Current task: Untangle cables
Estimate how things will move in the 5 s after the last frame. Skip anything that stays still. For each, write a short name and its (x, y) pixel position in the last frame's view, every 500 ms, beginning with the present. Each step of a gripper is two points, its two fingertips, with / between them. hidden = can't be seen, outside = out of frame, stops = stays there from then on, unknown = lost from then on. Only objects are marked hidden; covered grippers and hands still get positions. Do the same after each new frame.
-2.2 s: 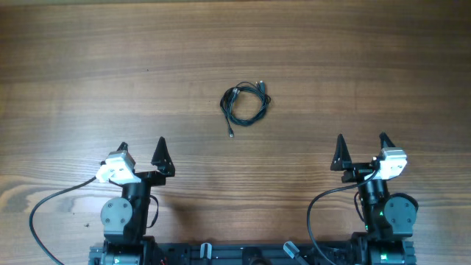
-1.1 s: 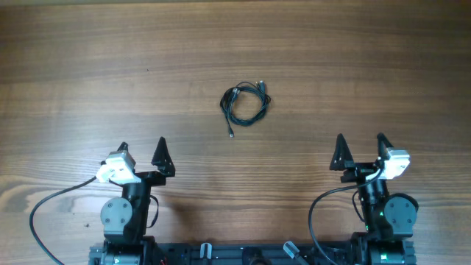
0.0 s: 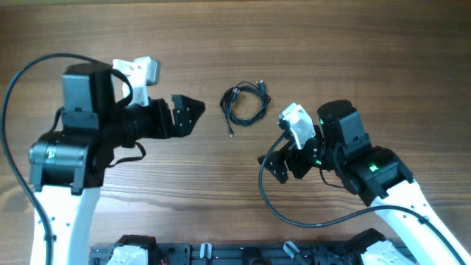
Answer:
long black cable: (244, 108) (244, 108) (244, 108) (244, 108) (244, 109) (246, 113) (240, 116) (248, 133) (249, 134) (251, 138) (252, 126)
thin black cable: (246, 103) (246, 103) (246, 103) (246, 103) (246, 104) (248, 110) (240, 112) (241, 127) (241, 128) (246, 131) (249, 120)
short black USB cable: (247, 105) (247, 105) (247, 105) (247, 105) (247, 105) (249, 111) (245, 111) (252, 130) (252, 132) (254, 138) (254, 126)
robot's left gripper: (169, 106)/(203, 106) (167, 106)/(201, 103) (182, 107)/(214, 104) (214, 107)/(235, 106) (226, 109)/(244, 110) (236, 109)/(237, 109) (248, 80)/(257, 86) (158, 92)/(178, 85) (162, 94)/(187, 86) (163, 94)/(188, 86) (194, 95)/(217, 89)
robot's right gripper: (259, 159)/(284, 135) (244, 115)/(271, 109) (258, 103)/(289, 105) (265, 149)/(290, 136) (258, 155)/(282, 145) (260, 162)/(285, 155) (261, 140)/(288, 130) (252, 162)/(276, 146) (237, 153)/(254, 137) (243, 153)/(246, 151) (242, 101)/(242, 100)

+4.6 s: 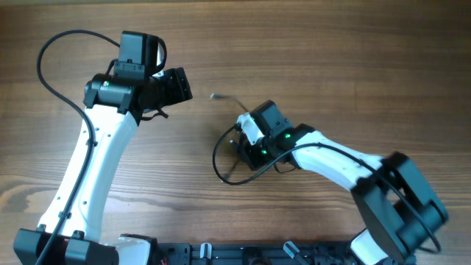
long black cable: (252, 140) (252, 121) (252, 102) (252, 82) (228, 106) (196, 136) (188, 163) (208, 171) (204, 178) (201, 178) (200, 177)
thin black cable: (248, 132) (249, 115) (249, 97) (250, 79) (225, 108) (202, 130) (203, 154) (227, 166) (221, 175) (219, 179) (219, 179)
short black USB cable: (255, 141) (254, 121) (254, 102) (253, 82) (232, 104) (203, 131) (201, 157) (227, 166) (227, 175) stops
robot's left gripper: (162, 94)/(188, 86) (200, 86)/(225, 82) (208, 74)/(225, 72) (234, 91)/(255, 92) (182, 104)/(199, 102) (191, 106)/(216, 105) (170, 169)/(205, 160) (188, 162)/(219, 179) (199, 155)/(230, 177) (99, 121)/(133, 101) (83, 126)/(114, 101)
robot's right gripper: (243, 155)/(243, 155) (240, 102)/(241, 102) (237, 98)/(238, 97) (256, 74)/(257, 74) (327, 87)/(363, 80) (257, 121)/(290, 101) (243, 137)/(273, 113) (248, 178)/(266, 143) (250, 126)/(284, 107) (248, 169)/(272, 147) (216, 175)/(245, 162)

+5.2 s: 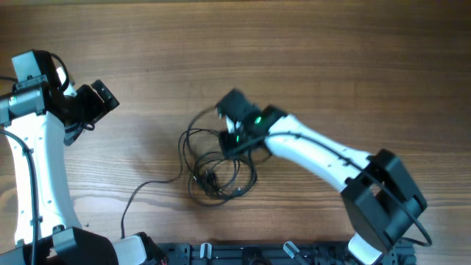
long black cable: (200, 177) (222, 137) (222, 140) (222, 140) (216, 134) (235, 130) (250, 128) (254, 127) stops
thin black cable: (219, 179) (237, 133) (237, 135) (237, 135) (224, 125) (234, 140) (243, 153) stops
short black USB cable: (227, 178) (241, 141) (241, 142) (241, 142) (220, 131) (234, 147) (247, 160) stops
robot's left gripper: (84, 126)/(115, 101) (90, 124)/(118, 101) (124, 110)/(156, 99) (130, 110)/(164, 101) (131, 112)/(165, 103) (178, 112)/(201, 115) (176, 111)/(200, 115) (175, 110)/(202, 115) stops
robot's right gripper: (226, 137)/(226, 137) (273, 89)/(297, 89) (229, 167)/(250, 140) (232, 156)/(237, 145) (235, 65)/(235, 65) (284, 3)/(284, 2) (264, 115)/(298, 90) (276, 84)/(303, 60) (280, 105)/(302, 90) (281, 100)/(291, 96) (271, 109)/(292, 97)

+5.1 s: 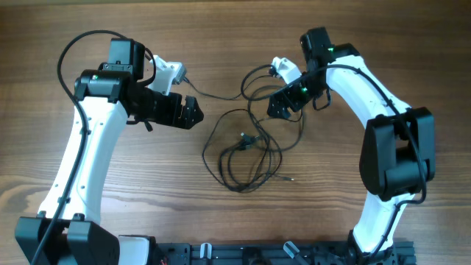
long black cable: (256, 127) (256, 128) (258, 130) (264, 77) (273, 94) (296, 92) (326, 87) (419, 111) (464, 150) (453, 154) (441, 158)
thin black cable: (244, 155) (244, 155) (244, 156) (250, 131) (267, 155) (264, 153) (258, 147) stops
short black USB cable: (247, 161) (247, 161) (247, 162) (250, 109) (265, 139) (263, 128) (260, 114) (256, 124) (242, 155) stops
robot's left gripper: (172, 112)/(202, 117) (172, 114)/(202, 120) (173, 110)/(202, 116) (182, 111)/(206, 117) (247, 123)/(258, 146) (257, 116)/(280, 128) (183, 117)/(208, 116) (182, 120)/(208, 119) (180, 128)/(206, 127) (190, 130)/(217, 131) (190, 128)/(217, 129)
robot's right gripper: (269, 114)/(287, 98) (270, 124)/(288, 108) (273, 115)/(273, 115) outside (277, 1)/(277, 1) (297, 25)/(297, 24) outside outside outside outside (415, 62)/(431, 93)

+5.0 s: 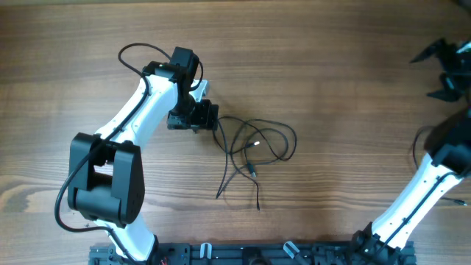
long black cable: (440, 158) (440, 158) (440, 158) (442, 156) (450, 149) (455, 141) (460, 132) (462, 129) (462, 129) hidden hidden
thin black cable: (255, 149) (255, 149) (255, 149) (255, 149) (255, 149) (255, 149) (254, 149) (254, 149) (254, 149) (266, 103) (295, 84)
short black USB cable: (245, 155) (245, 155) (245, 155) (245, 155) (244, 153) (239, 146) (234, 140) (232, 137) (232, 138) (228, 154) (248, 151)
robot's left gripper: (190, 128)/(217, 129) (190, 128)/(217, 129) (190, 128)/(217, 130) (191, 127)/(217, 129) (190, 129)/(217, 131) (190, 130)/(218, 131) (167, 100)/(201, 104) (142, 106)/(184, 109) (146, 110)/(188, 112) (149, 118)/(189, 117) (153, 138)/(191, 137)
robot's right gripper: (412, 63)/(431, 94) (420, 110)/(446, 147) (400, 158)/(400, 159) (408, 166)/(408, 166) (465, 157)/(465, 157) outside (256, 166)/(276, 169) (259, 187)/(284, 174) (261, 153)/(273, 146) (279, 59)/(280, 59) outside

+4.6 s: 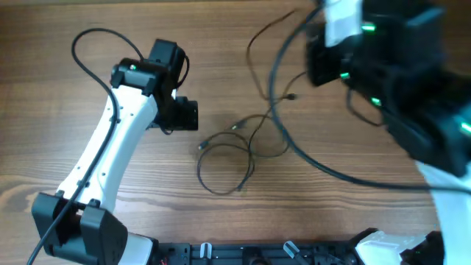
thin black cable: (269, 92) (302, 82) (335, 72) (348, 66) (338, 67) (357, 64) (405, 55) (431, 24) (450, 57) (454, 134) (454, 136)
short black USB cable: (227, 158) (253, 149) (278, 140) (294, 136) (295, 142) (263, 134) (175, 94) (197, 113) (213, 124) (217, 127) (206, 132)
robot's left gripper: (150, 127)/(190, 126) (153, 138)/(191, 137) (221, 142)/(246, 156) (255, 97)/(275, 122) (284, 123)/(293, 151) (266, 124)/(266, 124) (125, 83)/(125, 83) (150, 90)/(150, 90) (222, 114)/(222, 114) (225, 118)/(225, 118) (226, 121)/(232, 125)
robot's right gripper: (318, 16)/(318, 16) outside outside outside (351, 9)/(351, 9) (354, 20)/(354, 20) outside outside outside outside (388, 72)/(391, 74)

